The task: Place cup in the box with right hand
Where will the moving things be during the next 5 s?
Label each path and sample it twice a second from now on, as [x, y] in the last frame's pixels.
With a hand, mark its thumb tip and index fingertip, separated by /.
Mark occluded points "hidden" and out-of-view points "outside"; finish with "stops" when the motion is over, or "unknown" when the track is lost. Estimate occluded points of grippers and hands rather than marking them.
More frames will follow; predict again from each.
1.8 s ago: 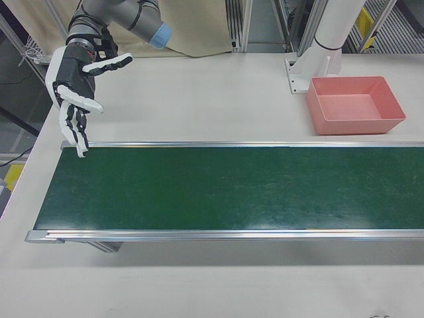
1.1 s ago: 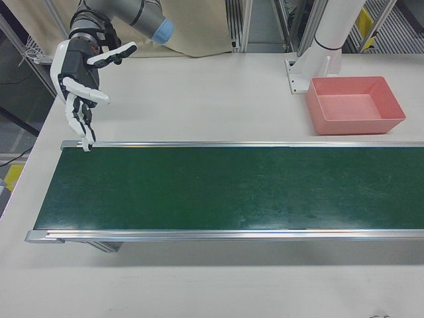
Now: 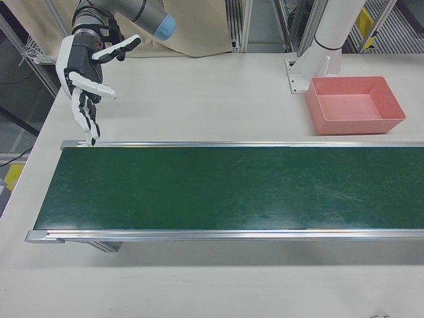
white five-fingered robot hand: [139, 38]/[115, 96] [141, 44]/[122, 100] [219, 79]/[214, 131] [281, 109]/[285, 157] [293, 124]/[295, 168] [306, 139]/[306, 178] [309, 140]/[309, 184] [295, 142]/[294, 190] [268, 143]/[262, 197] [242, 140]/[232, 205] [249, 142]/[240, 205]

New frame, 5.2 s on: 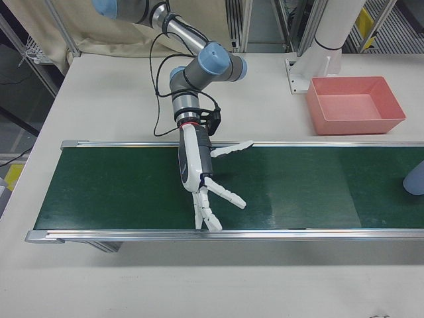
blue plastic cup: [423, 176] [406, 176] [388, 175] [371, 174] [350, 174] [329, 174] [308, 174] [287, 174] [266, 174] [249, 174] [238, 170]
white five-fingered robot hand: [252, 143]/[244, 205] [254, 143]/[247, 204] [256, 144]/[250, 204] [258, 144]/[252, 203] [260, 145]/[254, 203] [261, 146]/[255, 204] [262, 146]/[256, 203] [262, 146]/[256, 203] [263, 146]/[257, 202] [256, 147]/[249, 199] [253, 144]/[245, 192]

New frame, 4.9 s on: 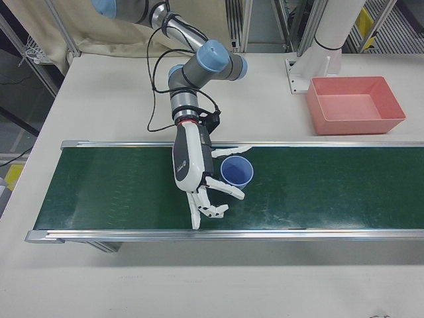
blue plastic cup: [236, 174] [242, 159] [274, 126] [331, 76] [351, 70] [356, 74] [347, 89] [338, 104] [343, 99] [348, 94] [348, 94]
white five-fingered robot hand: [250, 147]/[243, 196] [259, 135]/[252, 181] [288, 104]/[288, 145] [339, 55]/[353, 90] [355, 49]/[371, 80] [364, 51]/[378, 79] [366, 60]/[374, 87] [368, 70]/[369, 95] [348, 52]/[355, 87] [328, 34]/[341, 79] [286, 65]/[291, 112]

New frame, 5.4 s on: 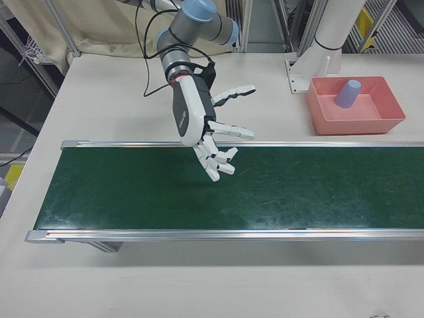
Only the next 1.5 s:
white five-fingered robot hand: [254, 89]/[253, 136] [174, 93]/[167, 142] [94, 98]/[81, 149] [54, 100]/[38, 152]

